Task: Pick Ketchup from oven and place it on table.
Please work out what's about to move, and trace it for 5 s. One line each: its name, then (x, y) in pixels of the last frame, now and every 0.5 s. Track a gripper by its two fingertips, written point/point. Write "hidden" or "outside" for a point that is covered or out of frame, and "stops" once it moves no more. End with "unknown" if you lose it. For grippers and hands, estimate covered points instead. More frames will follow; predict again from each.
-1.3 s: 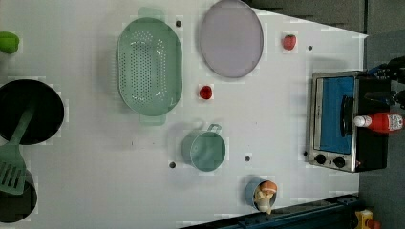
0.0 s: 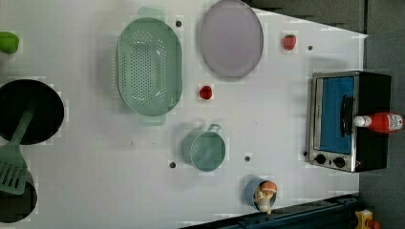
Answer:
red ketchup bottle: (382, 122) (382, 122) (382, 122) (381, 122) (380, 123) hidden hidden (402, 96) (349, 104) (305, 112) (280, 119)
black robot gripper: outside outside outside (388, 109)/(386, 137) (387, 112)/(385, 135) outside outside outside (306, 100)/(335, 120) (292, 103)/(317, 123) (272, 107)/(292, 127)

